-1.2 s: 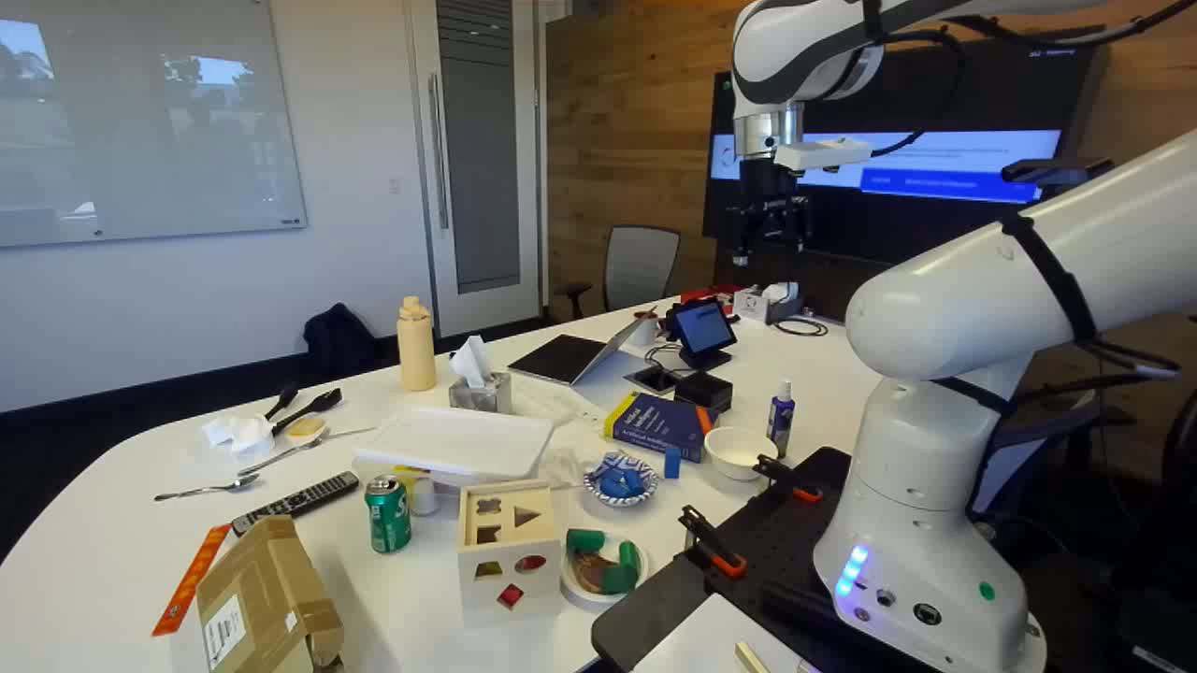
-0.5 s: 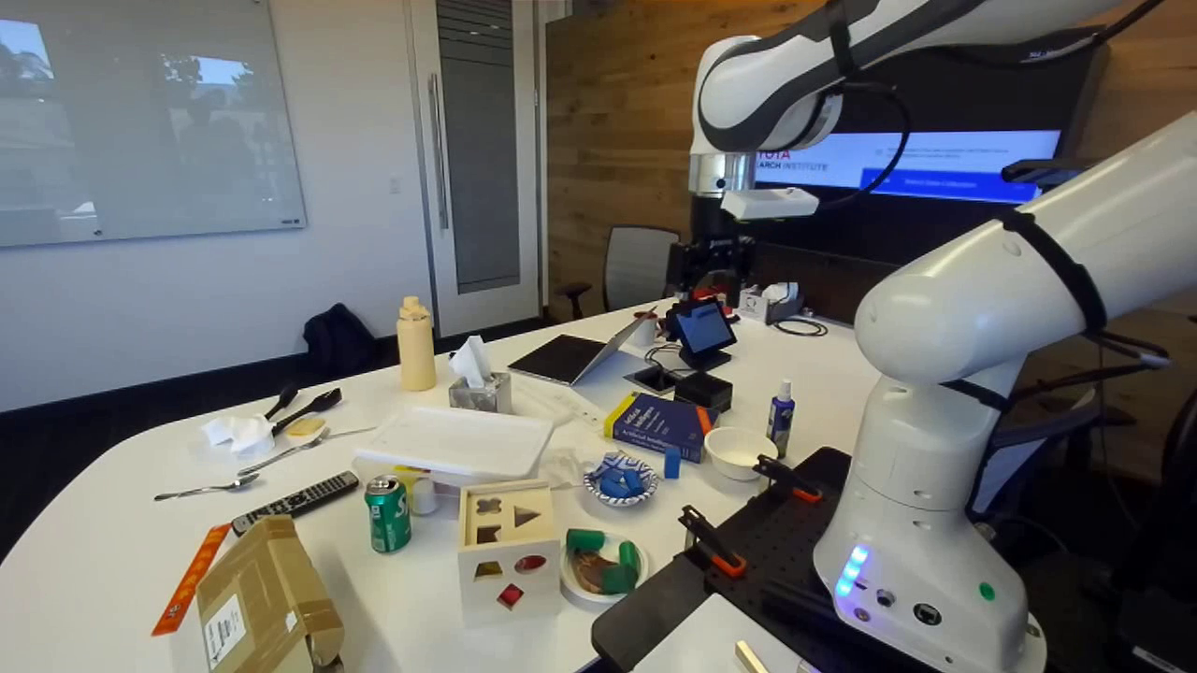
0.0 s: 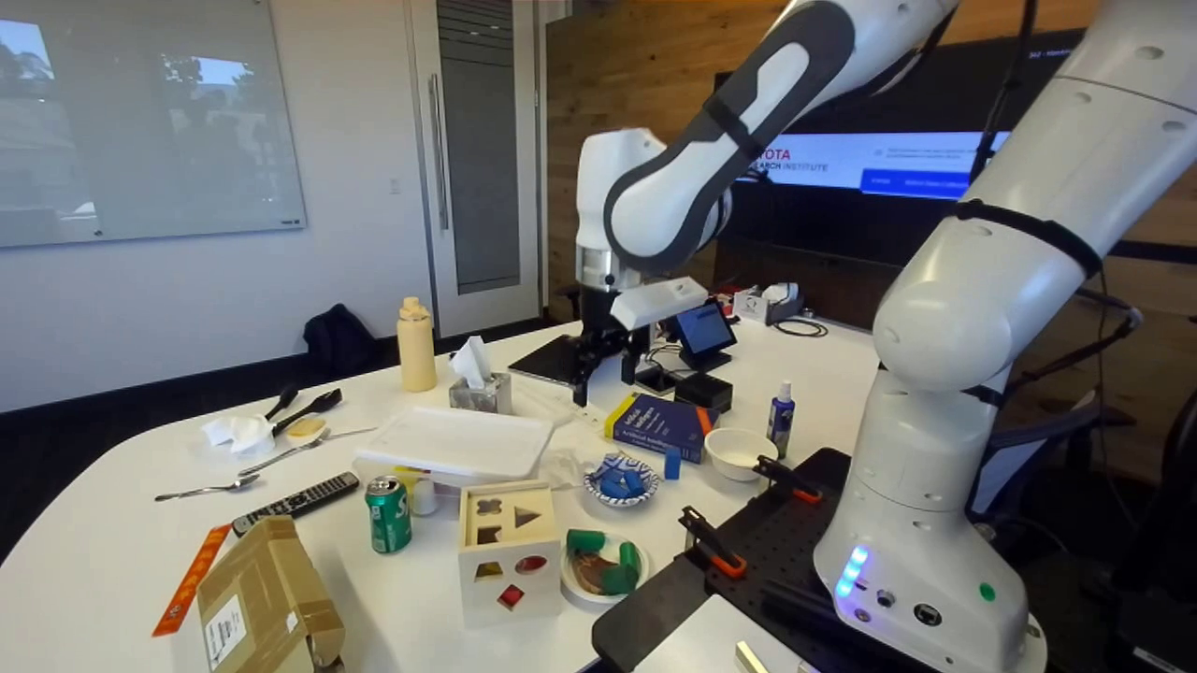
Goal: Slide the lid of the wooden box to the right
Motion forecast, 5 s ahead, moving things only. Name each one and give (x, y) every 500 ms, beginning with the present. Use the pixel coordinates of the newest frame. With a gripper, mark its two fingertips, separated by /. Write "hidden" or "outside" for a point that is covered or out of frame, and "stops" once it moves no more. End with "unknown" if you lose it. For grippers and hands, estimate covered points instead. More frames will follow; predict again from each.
wooden lid with shape cutouts: (509, 516) (509, 516) (509, 516) (509, 516) (511, 515) (513, 514) (529, 512) (540, 512) (551, 511) (563, 511) (570, 509)
wooden shape sorter box: (509, 555) (509, 555) (509, 555) (509, 554) (510, 553) (512, 551) (526, 548) (527, 548) (531, 549) stops
gripper: (624, 381)/(580, 401) (578, 460)/(536, 494) (534, 482)/(490, 518) (523, 493)/(480, 530) (522, 493)/(479, 531) (528, 493)/(484, 530) (543, 491)/(499, 527) (570, 493)/(529, 532) (581, 491)/(541, 530) (594, 489)/(554, 528) (603, 478)/(564, 517)

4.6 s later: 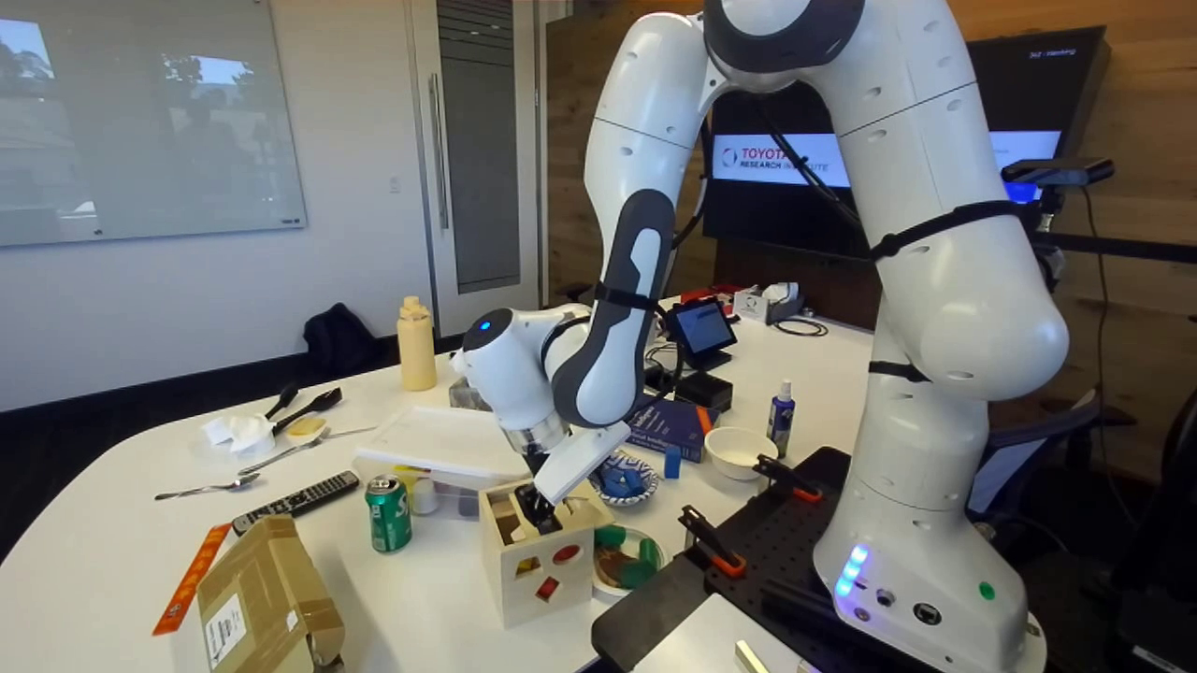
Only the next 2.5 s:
wooden lid with shape cutouts: (565, 510) (571, 509) (578, 508) (586, 505) stops
gripper: (596, 487)/(556, 526) (604, 478)/(565, 517) (607, 477)/(568, 517) (615, 476)/(577, 516) (624, 475)/(586, 514) (616, 463)/(574, 498)

